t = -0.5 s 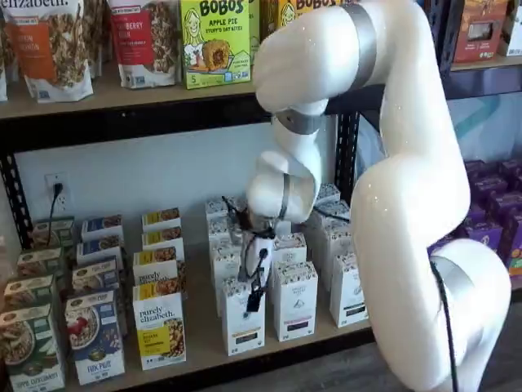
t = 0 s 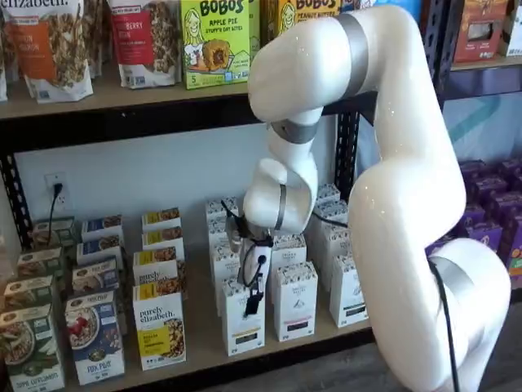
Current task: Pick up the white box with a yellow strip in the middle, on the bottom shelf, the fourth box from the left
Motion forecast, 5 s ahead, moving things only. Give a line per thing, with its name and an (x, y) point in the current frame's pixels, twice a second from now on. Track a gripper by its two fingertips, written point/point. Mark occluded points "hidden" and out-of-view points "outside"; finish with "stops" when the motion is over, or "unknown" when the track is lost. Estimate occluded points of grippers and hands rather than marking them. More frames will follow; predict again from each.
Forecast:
gripper: (252, 311)/(244, 283) (249, 307)/(242, 278) (247, 302)/(240, 274) (247, 298)/(241, 270) (248, 300)/(242, 273) (249, 304)/(242, 279) (250, 306)/(243, 280) (254, 305)/(247, 280) (254, 305)/(247, 280) (252, 307)/(245, 281) (250, 306)/(244, 287)

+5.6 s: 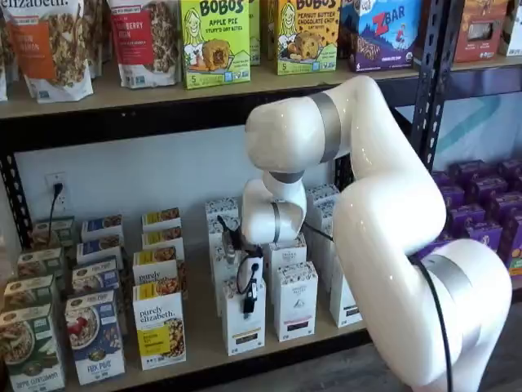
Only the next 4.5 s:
white box with yellow strip: (244, 316) (244, 317) (244, 318) (244, 322) (245, 327) (247, 326) (252, 319) (259, 306) (266, 291) (273, 277)
gripper: (248, 308)/(243, 288) (248, 307)/(243, 289) (247, 306)/(243, 291) (248, 310)/(244, 294) (248, 316)/(244, 300) (251, 316)/(247, 299) (256, 307)/(251, 290) (267, 293)/(261, 276) (274, 273)/(268, 256) (280, 258)/(273, 242)

